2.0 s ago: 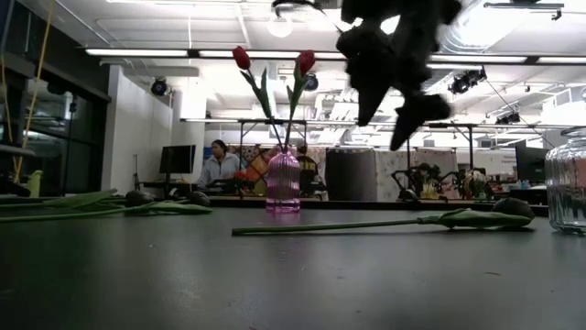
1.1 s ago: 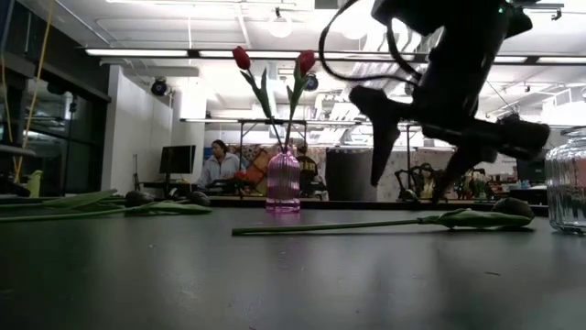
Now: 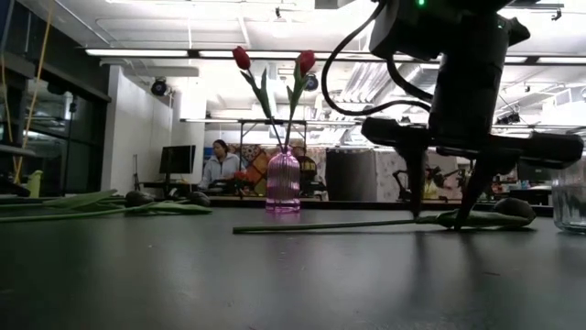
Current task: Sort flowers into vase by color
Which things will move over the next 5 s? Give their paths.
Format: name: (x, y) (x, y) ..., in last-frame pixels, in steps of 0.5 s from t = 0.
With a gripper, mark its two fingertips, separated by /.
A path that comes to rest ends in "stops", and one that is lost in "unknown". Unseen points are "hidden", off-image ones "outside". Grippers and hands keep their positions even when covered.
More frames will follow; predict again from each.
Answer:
dark tulip with green stem: (424, 219) (410, 207) (419, 86) (478, 53) (536, 20) (543, 24) (550, 28) (558, 32) (560, 30) (556, 36) (552, 48)
right gripper: (416, 219)/(457, 229) (407, 202)/(417, 207) (393, 73)/(400, 77) outside outside outside outside outside (547, 5)/(552, 6) (547, 33)/(555, 34) (546, 57)/(558, 57)

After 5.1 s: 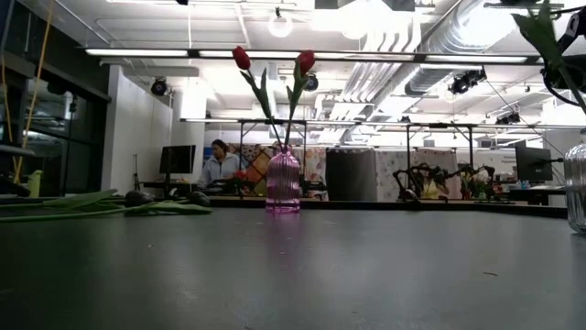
dark tulip with green stem: (124, 210) (124, 210) (124, 210) (124, 210) (124, 210) (124, 210) (135, 206) (189, 102) (227, 26) hidden (546, 14)
left gripper: outside outside outside (197, 73)/(181, 92) (140, 162)/(156, 160) (145, 209)/(150, 203) (155, 210)/(158, 207) (211, 90)/(210, 91) (251, 2)/(247, 5) outside outside
right gripper: (546, 60)/(559, 60) (562, 60)/(577, 53) outside outside outside outside outside outside outside outside outside

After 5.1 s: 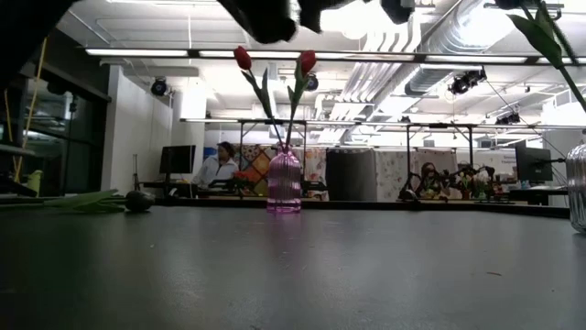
dark tulip with green stem: (546, 14) (561, 10) (554, 14) (549, 19) (550, 20) (551, 25) (545, 29) (537, 31) (534, 34) stops
left gripper: outside outside outside (529, 0)/(526, 0) (536, 0)/(532, 1) (546, 2)/(532, 4) (548, 3)/(520, 12) (521, 1)/(489, 6) outside (310, 73)/(306, 78) (243, 77)/(232, 90)

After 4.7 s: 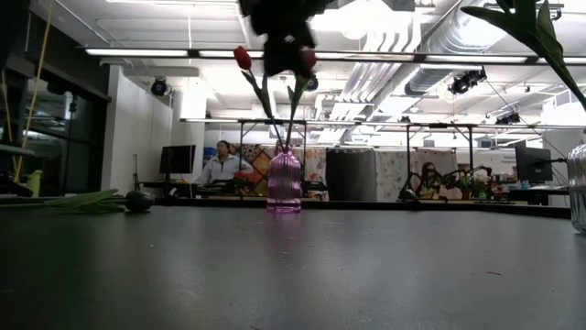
dark tulip with green stem: (73, 203) (73, 203) (73, 203) (73, 203) (73, 203) (93, 199) (204, 131) (315, 64) (403, 20) (459, 13) hidden
left gripper: (310, 73)/(306, 78) (199, 80)/(183, 98) (82, 174)/(98, 172) (53, 200)/(79, 195) (68, 217)/(73, 213) (91, 203)/(93, 201) outside outside outside outside outside

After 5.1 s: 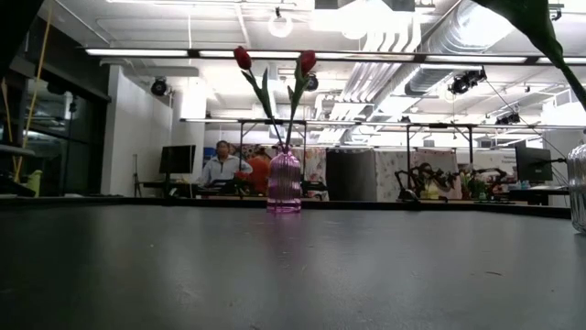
dark tulip with green stem: hidden hidden (566, 11) (549, 31) (546, 27) stops
left gripper: outside outside outside outside outside (509, 0)/(505, 0) (512, 0)/(508, 0) (516, 0)/(513, 0) (521, 0)/(517, 0) (524, 0)/(518, 0) (528, 0)/(520, 0)

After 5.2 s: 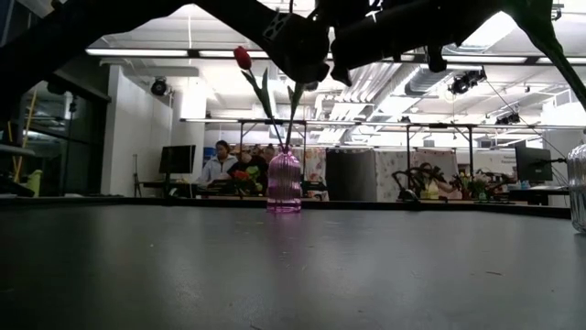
left gripper: (529, 0)/(520, 0) outside outside outside outside outside (210, 26)/(209, 31) (186, 47)/(185, 52) stops

